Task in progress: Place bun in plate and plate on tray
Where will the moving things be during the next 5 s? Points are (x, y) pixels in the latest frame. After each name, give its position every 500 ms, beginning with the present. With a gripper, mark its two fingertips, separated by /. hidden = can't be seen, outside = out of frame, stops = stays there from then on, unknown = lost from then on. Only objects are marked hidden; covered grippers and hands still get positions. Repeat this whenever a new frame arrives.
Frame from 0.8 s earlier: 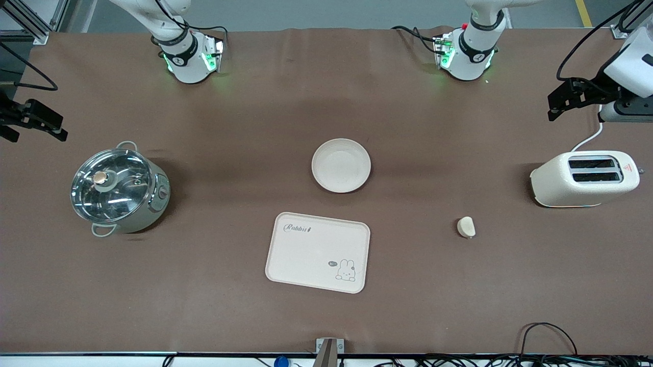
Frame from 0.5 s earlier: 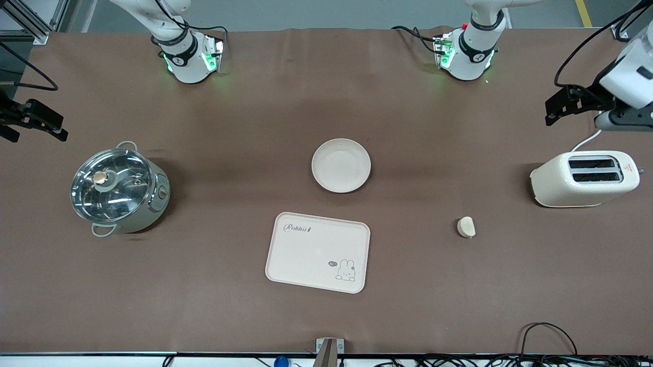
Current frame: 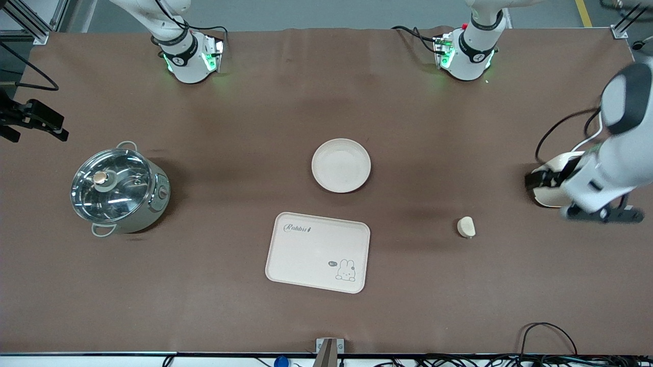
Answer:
small white bun: (466, 226) (466, 226) (466, 226) (466, 226) (447, 221) (382, 191) hidden hidden (339, 162) stops
robot's left gripper: (529, 187)/(569, 188) (491, 227)/(522, 222) (466, 237)/(491, 231) (456, 234)/(474, 229) (447, 227)/(452, 226) (378, 197)/(383, 194) (336, 165)/(345, 160) (329, 177)/(352, 164) (391, 212)/(417, 194) (491, 214)/(525, 199) (532, 182)/(573, 172)
robot's right gripper: (19, 138)/(64, 137) (20, 138)/(65, 137) (20, 138)/(65, 137) (20, 138)/(65, 137) (20, 138)/(65, 137) (20, 138)/(65, 137) (25, 137)/(69, 136) (102, 157)/(135, 149) (202, 187)/(230, 184) (280, 191)/(305, 189) (302, 181)/(322, 179)

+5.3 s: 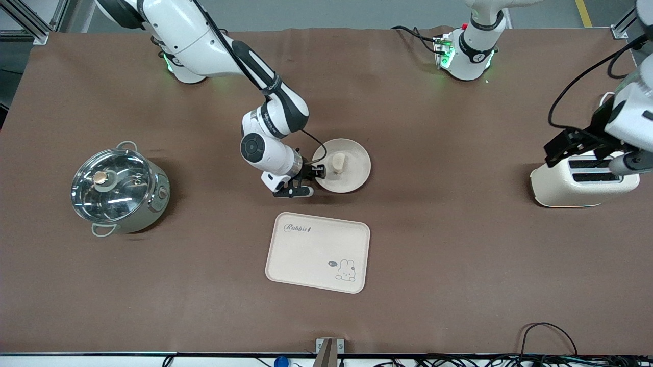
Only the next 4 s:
small white bun: (339, 162) (348, 181) (343, 209) (334, 238) (337, 247) stops
round cream plate: (341, 165) (341, 179) (332, 205) (320, 234) (323, 243) stops
robot's left gripper: (550, 164)/(594, 157) (563, 139)/(608, 136) (561, 136)/(606, 132) (559, 136)/(603, 132) (559, 136)/(603, 132) (559, 136)/(603, 132) (559, 136)/(603, 132) (542, 134)/(586, 133) (538, 133)/(582, 132)
robot's right gripper: (310, 178)/(323, 177) (317, 179)/(318, 179) (290, 209)/(291, 209) (291, 230)/(293, 230) (291, 242)/(294, 242) (246, 252)/(270, 252) (163, 233)/(195, 233) (73, 183)/(110, 183) (50, 146)/(90, 145)

